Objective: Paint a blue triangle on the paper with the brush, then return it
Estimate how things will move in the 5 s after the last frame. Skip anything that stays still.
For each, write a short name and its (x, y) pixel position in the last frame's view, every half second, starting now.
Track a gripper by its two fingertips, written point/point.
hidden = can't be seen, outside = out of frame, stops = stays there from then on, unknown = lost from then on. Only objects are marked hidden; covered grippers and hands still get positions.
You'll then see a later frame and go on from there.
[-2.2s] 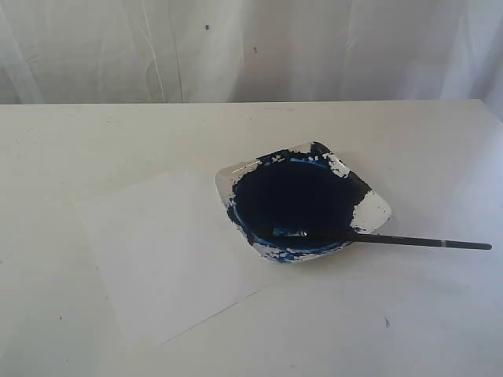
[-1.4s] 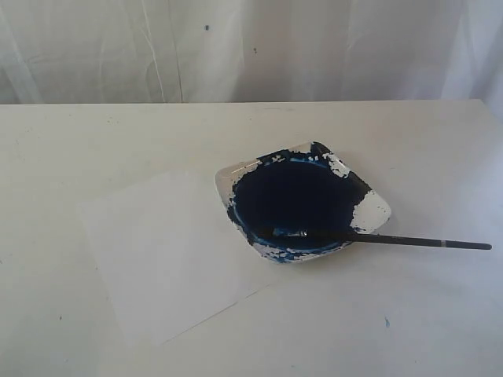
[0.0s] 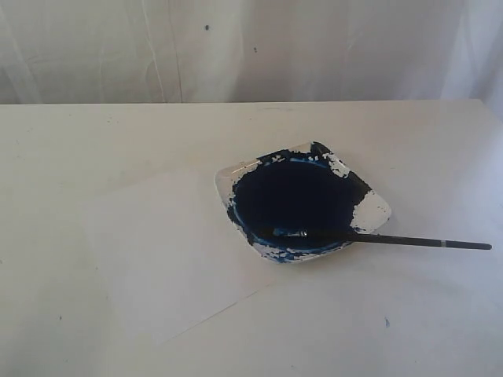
robot's left gripper: outside outside outside outside (101, 126)/(103, 125) (90, 130)/(91, 128) (93, 179)/(94, 178) (120, 197)/(121, 196) (110, 199)/(111, 198) (90, 196)/(92, 195) (101, 202)/(103, 201)

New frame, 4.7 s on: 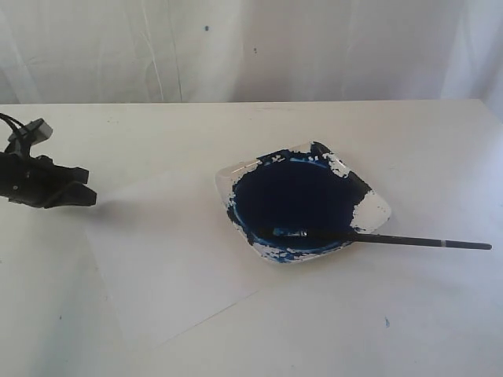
robot's left gripper: (96, 199)/(98, 198) (101, 198)/(103, 198) (103, 199)/(104, 198) (100, 201)/(102, 200) (98, 203)/(100, 203) (98, 203)/(100, 203) (98, 203)/(100, 203) (98, 203)/(100, 203) (94, 201)/(96, 200) (67, 188)/(69, 187) (80, 184)/(82, 184)

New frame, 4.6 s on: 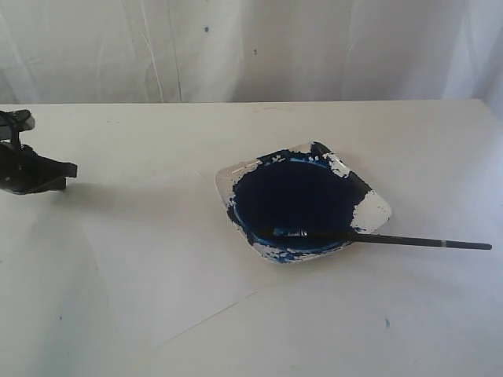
black paintbrush: (374, 239) (374, 239) (374, 239) (374, 239) (374, 239) (374, 238) (373, 237) (372, 234) (372, 226) (377, 221) (384, 195)
robot's left gripper: (63, 186)/(65, 186) (91, 184)/(93, 184) (110, 178)/(112, 177) (106, 193)/(108, 192) (98, 204)/(99, 203) (97, 204)/(99, 203) (97, 203)/(98, 202) stops
robot's right gripper: outside outside outside (445, 240)/(445, 240) (420, 241)/(420, 242) (405, 217)/(437, 251) (393, 214)/(418, 250) (383, 211)/(404, 247) (389, 215)/(397, 229) (394, 212)/(399, 223) (410, 171)/(413, 178)

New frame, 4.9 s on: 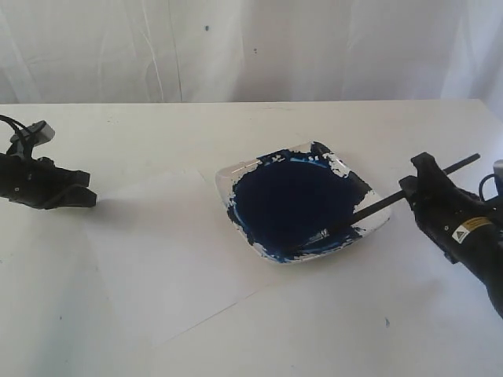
black paintbrush: (384, 203) (384, 167) (385, 131) (388, 103) (409, 108) (425, 123) (425, 124) (425, 122) (427, 118) (430, 114) (435, 108)
robot's right gripper: (406, 180)/(408, 187) (410, 143)/(415, 148) (404, 87)/(409, 92) (399, 76)/(404, 80) (421, 73)/(426, 77) (434, 88)/(440, 92) (429, 97)/(436, 100) (430, 88)/(437, 91) (432, 74)/(439, 76) (438, 70)/(444, 73) (443, 77)/(449, 80)

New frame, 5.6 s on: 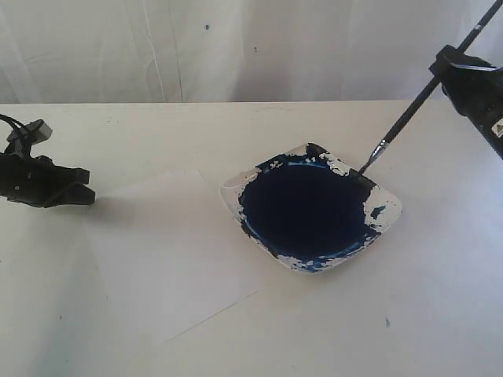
black paintbrush: (431, 86) (344, 64) (255, 70) (190, 96) (161, 127) (153, 142) (152, 147) (147, 153) (172, 135) (198, 120) (211, 101)
robot's right gripper: (442, 52)/(448, 55) (355, 19)/(360, 22) (260, 29)/(266, 33) (194, 54)/(200, 58) (162, 88)/(168, 91) (154, 102)/(161, 105) (155, 107)/(161, 109) (148, 113)/(154, 115) (176, 102)/(183, 104) (207, 87)/(213, 89) (218, 79)/(225, 81)

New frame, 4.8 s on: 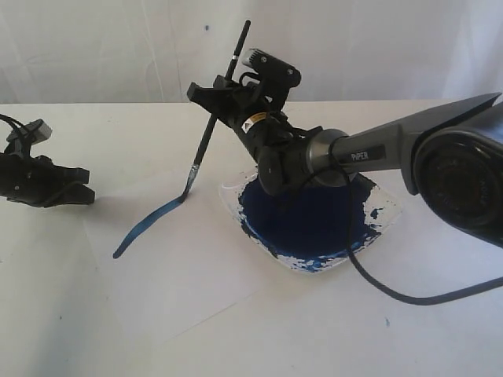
black paintbrush: (215, 112) (205, 86) (150, 102) (152, 153) (163, 159) (167, 168) (173, 164) (170, 148) (176, 128) (183, 113) (187, 107)
robot's right gripper: (218, 81)/(225, 83) (207, 50)/(214, 53) (140, 67)/(147, 69) (136, 113)/(143, 114) (146, 120)/(153, 120) (150, 131)/(157, 131) (156, 126)/(163, 126) (153, 108)/(160, 108) (158, 95)/(165, 95) (181, 75)/(187, 76) (182, 69)/(189, 70)

